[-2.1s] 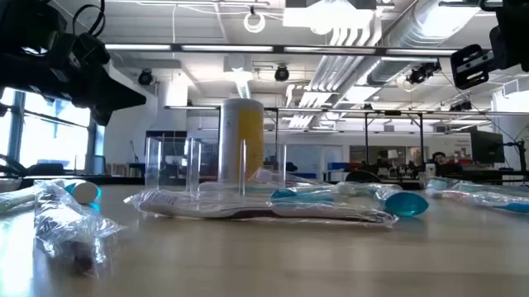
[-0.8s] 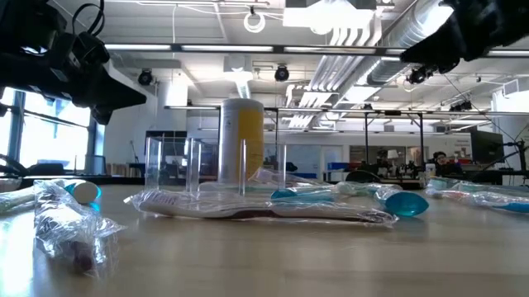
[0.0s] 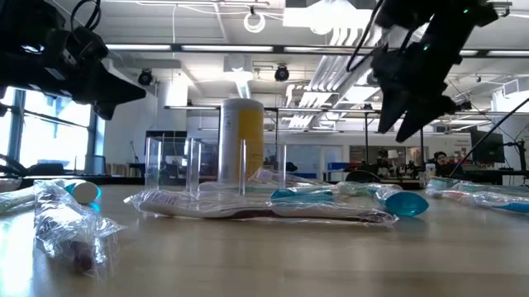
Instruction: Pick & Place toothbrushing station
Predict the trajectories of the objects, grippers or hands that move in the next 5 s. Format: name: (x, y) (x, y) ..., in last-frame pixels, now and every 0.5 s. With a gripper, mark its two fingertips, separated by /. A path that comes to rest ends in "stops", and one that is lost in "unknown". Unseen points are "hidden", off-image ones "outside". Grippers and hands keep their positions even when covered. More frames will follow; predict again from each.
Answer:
small blue mouthwash bottle: (390, 191) (390, 191) (390, 191) (390, 191) (388, 170) (367, 112) (336, 71) (331, 77) (335, 83) (334, 80) (330, 71)
robot's left gripper: (143, 97)/(143, 97) (146, 91)/(141, 84) (150, 80)/(141, 72) (150, 79)/(142, 70) (146, 82)/(134, 71) (148, 46)/(131, 22) (233, 35)/(225, 11) (303, 58)/(307, 37) (302, 70)/(309, 52) (299, 78)/(307, 61) (302, 72)/(310, 55)
robot's right gripper: (379, 137)/(397, 145) (378, 176)/(401, 178) (373, 201)/(395, 200) (382, 207)/(393, 206) (391, 188)/(399, 188) (347, 96)/(348, 101) (319, 69)/(319, 73) (318, 77)/(318, 80) (320, 80)/(320, 82) (317, 69)/(317, 72) (318, 68)/(318, 72)

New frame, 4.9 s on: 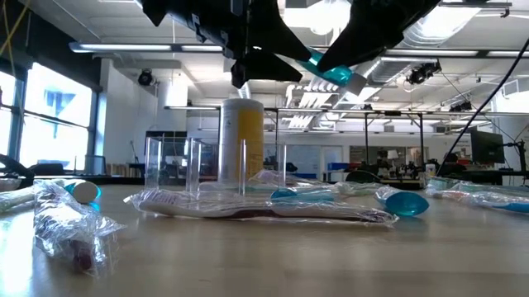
small blue mouthwash bottle: (330, 70) (331, 72) (333, 74) (333, 75) (333, 76) (318, 45) (309, 1) hidden hidden hidden hidden
robot's left gripper: (300, 75)/(308, 58) (307, 64)/(313, 46) (314, 72)/(320, 53) (316, 66)/(320, 54) (316, 65)/(318, 57) (304, 55)/(305, 47) outside outside stops
robot's right gripper: (317, 68)/(318, 71) (319, 70)/(319, 73) (319, 70)/(319, 74) (320, 72)/(320, 75) (321, 72)/(320, 75) (350, 67)/(352, 77) outside/(338, 27) outside/(314, 14) outside outside/(306, 4) outside

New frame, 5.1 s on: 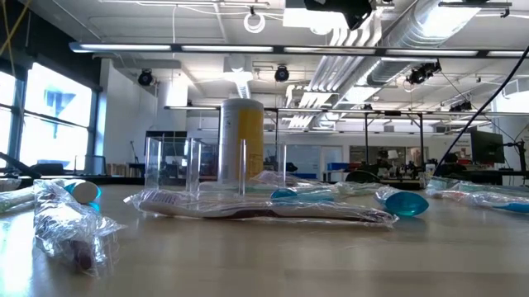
small blue mouthwash bottle: hidden (304, 0) (301, 12) (302, 36) (304, 48) (305, 51) (296, 35) (253, 48) (228, 90) (223, 109) (221, 112)
robot's left gripper: outside outside (240, 27)/(237, 27) (195, 50)/(190, 57) (191, 46)/(189, 51) (192, 45)/(188, 51) (168, 47)/(163, 46) (140, 54)/(133, 43) (133, 90)/(119, 83) (135, 86)/(120, 79) (135, 91)/(118, 84)
robot's right gripper: outside/(306, 0) (313, 1)/(309, 11) (317, 24)/(314, 31) (320, 56)/(319, 61) (323, 61)/(321, 65) (323, 62)/(321, 65) (313, 38)/(313, 38) (269, 62)/(267, 57) (251, 87)/(244, 79) (242, 91)/(234, 82) (242, 102)/(234, 94)

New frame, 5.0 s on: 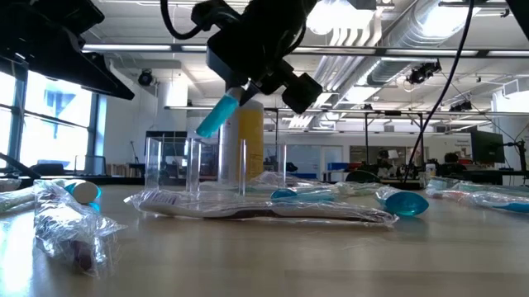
small blue mouthwash bottle: (221, 112) (236, 125) (236, 138) (231, 157) (228, 155) (219, 149) (213, 145) (213, 145) (213, 145) (217, 146) (227, 152)
robot's left gripper: (135, 91)/(118, 84) (134, 92)/(117, 84) (134, 93)/(117, 86) (133, 97)/(116, 92) (133, 97)/(116, 91) (133, 97)/(116, 91) (133, 97)/(116, 91) (134, 96)/(117, 90) (134, 100)/(117, 96) (135, 108)/(118, 107) (135, 108)/(118, 107)
robot's right gripper: (242, 102)/(234, 94) (255, 114)/(245, 107) (253, 129)/(243, 123) (246, 142)/(235, 137) (246, 144)/(234, 137) (242, 142)/(231, 134) (233, 129)/(221, 120) (239, 135)/(227, 127) (238, 134)/(226, 126) (225, 125)/(214, 116) (239, 138)/(227, 130)

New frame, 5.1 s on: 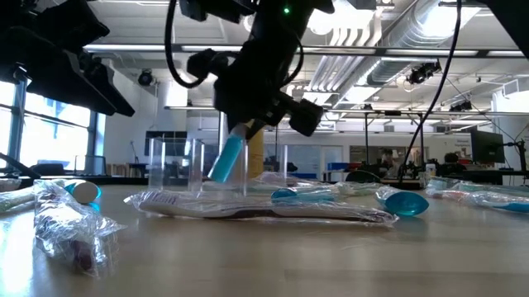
small blue mouthwash bottle: (229, 153) (236, 154) (252, 162) stops
clear acrylic toothbrush holder: (218, 167) (225, 167) (237, 168) stops
robot's left gripper: (135, 108)/(118, 107) (135, 109)/(117, 108) (135, 109)/(117, 108) (135, 109)/(117, 108) (135, 109)/(117, 108) (131, 107)/(107, 102) (115, 104)/(75, 87) (135, 45)/(91, 8) (83, 131)/(30, 103) (44, 145)/outside (64, 161)/outside
robot's right gripper: (248, 141)/(236, 134) (256, 147)/(243, 140) (267, 150)/(246, 142) (272, 141)/(251, 132) (285, 99)/(266, 87) (319, 54)/(314, 41) (398, 61)/(400, 54) (385, 91)/(394, 85) (374, 58)/(385, 53) stops

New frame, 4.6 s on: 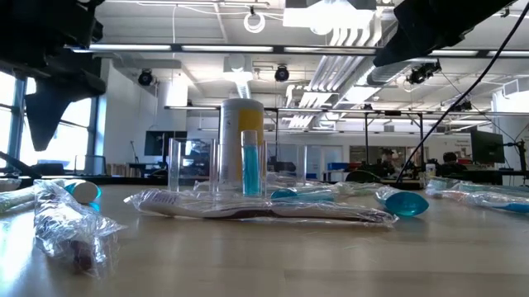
wrapped green toothbrush: (20, 199) (20, 199) (20, 199) (20, 199) (21, 198) (32, 166) (89, 50) (152, 12) (184, 35) (213, 30) (217, 36)
wrapped dark purple toothbrush: (73, 229) (73, 229) (73, 229) (73, 229) (73, 228) (76, 228) (86, 229) stops
robot's left gripper: (44, 151)/outside (67, 165)/outside (72, 184)/outside (49, 221)/outside (3, 231)/outside (58, 163)/(49, 165) (97, 26)/(89, 26) outside (188, 8)/(187, 5) (217, 3)/(217, 1) (212, 19)/(211, 22)
robot's right gripper: (375, 62)/(386, 57) (374, 61)/(385, 57) (374, 63)/(385, 59) (373, 62)/(384, 58) (373, 61)/(384, 58) (374, 64)/(385, 60) (373, 64)/(384, 61) (375, 71)/(386, 67) (375, 75)/(386, 71) (376, 80)/(387, 76) (376, 84)/(387, 80)

